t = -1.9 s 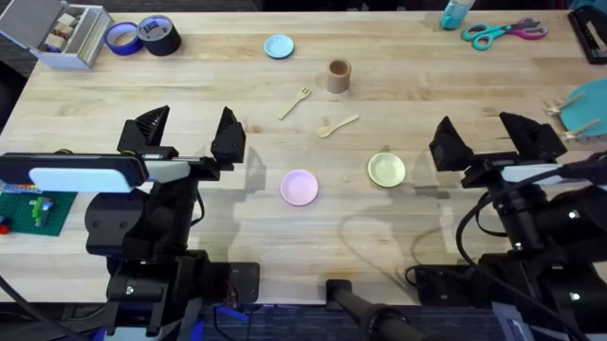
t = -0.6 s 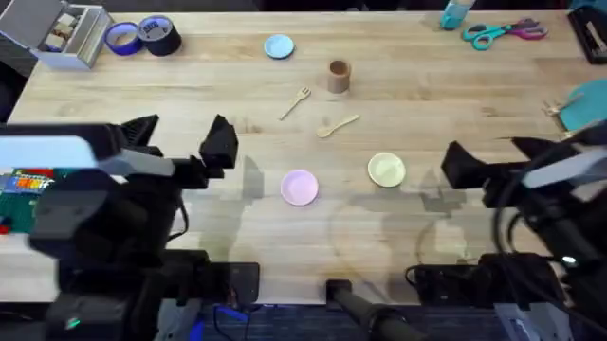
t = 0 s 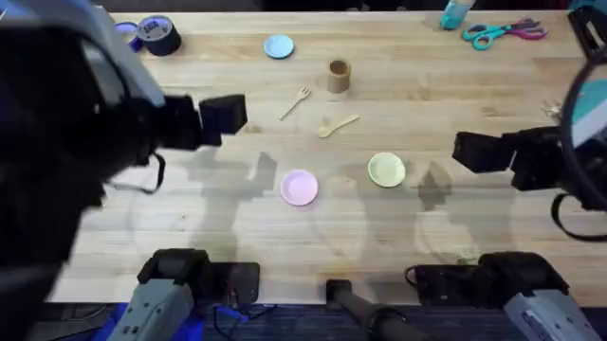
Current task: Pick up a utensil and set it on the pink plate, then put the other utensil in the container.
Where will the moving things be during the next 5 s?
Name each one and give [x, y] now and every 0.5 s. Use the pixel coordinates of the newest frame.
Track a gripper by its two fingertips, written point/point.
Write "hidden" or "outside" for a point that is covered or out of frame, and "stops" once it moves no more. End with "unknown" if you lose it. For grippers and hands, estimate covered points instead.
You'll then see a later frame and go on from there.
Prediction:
robot's left gripper: [175, 98]/[230, 100] [201, 99]/[249, 97] [213, 90]/[258, 90] [240, 59]/[283, 71] [275, 84]/[309, 101] [280, 77]/[313, 94] [281, 94]/[311, 110] [280, 97]/[309, 112] [281, 100]/[307, 115] [290, 106]/[301, 112] [299, 110]/[299, 111]
robot's right gripper: [463, 134]/[521, 130] [448, 131]/[499, 127] [446, 127]/[497, 122] [446, 124]/[497, 120] stops

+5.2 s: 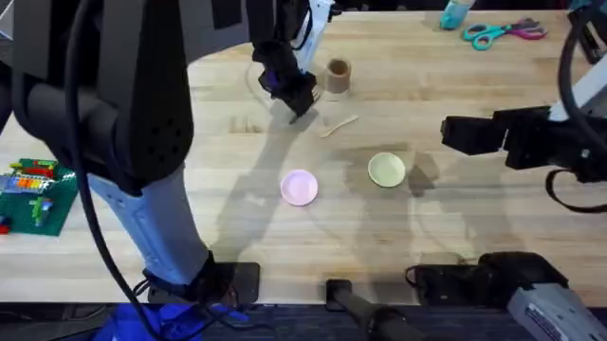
wooden fork: [305, 107] [301, 105] [291, 102] [284, 107] [290, 144] [303, 168] [305, 176] [303, 182] stops
robot's left gripper: [299, 110]/[299, 111] [298, 112]/[298, 112] [285, 112]/[285, 112] [278, 100]/[278, 101] [284, 148]/[284, 148] [293, 173]/[293, 173] [296, 182]/[296, 182] stops

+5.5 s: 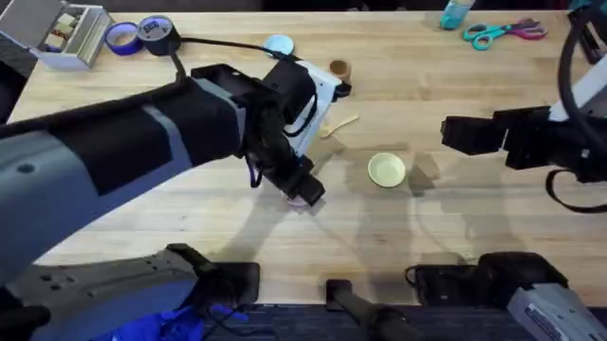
robot's left gripper: [285, 175]/[307, 193] [280, 150]/[314, 178] [256, 115]/[297, 134] [237, 75]/[278, 97] [202, 30]/[242, 44] [231, 13]/[258, 32] [246, 18]/[267, 36] [246, 18]/[267, 37] [251, 15]/[269, 42] [256, 17]/[271, 45] [256, 17]/[272, 45]
robot's right gripper: [447, 122]/[498, 117] [447, 122]/[498, 117] [447, 122]/[498, 117] [447, 122]/[497, 119] [441, 116]/[486, 124] [419, 91]/[459, 117] [389, 78]/[430, 106] [375, 75]/[410, 108] [346, 89]/[380, 120] [334, 95]/[365, 124] [329, 108]/[355, 134]

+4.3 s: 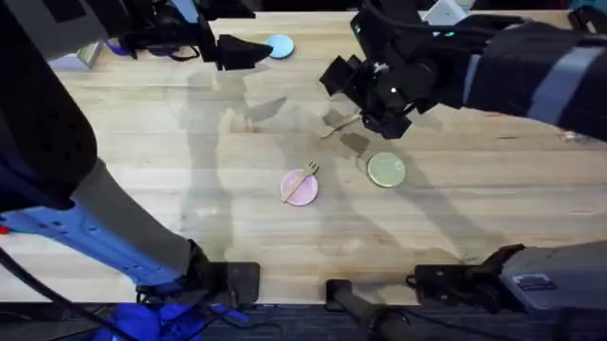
robot's right gripper: [336, 93]/[368, 122] [329, 105]/[357, 131] [335, 101]/[364, 131] [333, 96]/[359, 127] [333, 104]/[358, 134] [333, 108]/[357, 136] [332, 112]/[356, 139] [335, 116]/[358, 140] [343, 124]/[357, 138] [346, 126]/[355, 136] [347, 127]/[351, 131]

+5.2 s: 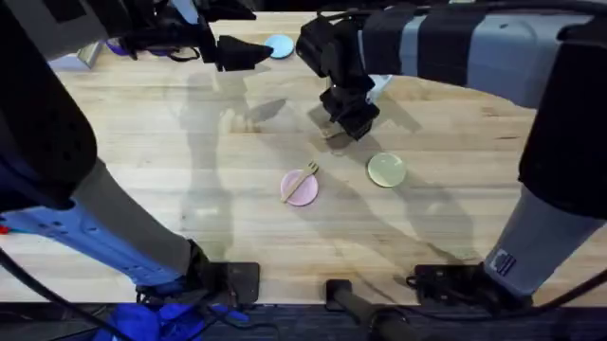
wooden spoon: [341, 128] [343, 130] [357, 119] [370, 108] [379, 78] [379, 45] [386, 15] [423, 18] [406, 11] [389, 7] [374, 8]
robot's right gripper: [347, 127]/[351, 131] [348, 128]/[349, 129] [361, 135]/[361, 136] [372, 111]/[373, 111] [401, 70]/[401, 70] [372, 34]/[372, 34] outside [443, 6]/[443, 6] outside [374, 3]/[374, 3] outside

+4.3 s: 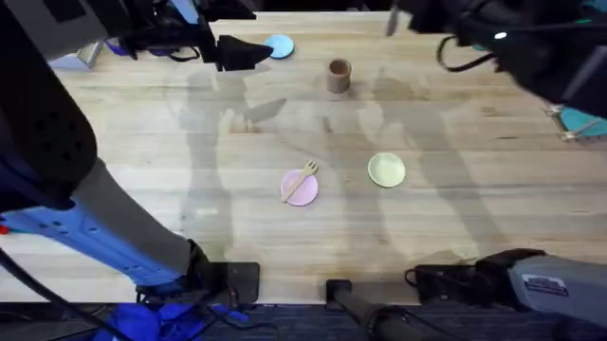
wooden spoon: [396, 7] [380, 7] [365, 8] [352, 13] [345, 23] [343, 31] [342, 38] [341, 44] [339, 51] [338, 55] [337, 61]
robot's right gripper: outside outside outside [355, 2]/[355, 2] [349, 14]/[349, 14] [347, 23]/[347, 23] [345, 31]/[345, 31] [344, 39]/[344, 39] [342, 45]/[342, 45] [341, 50]/[341, 50] [340, 51]/[342, 50]

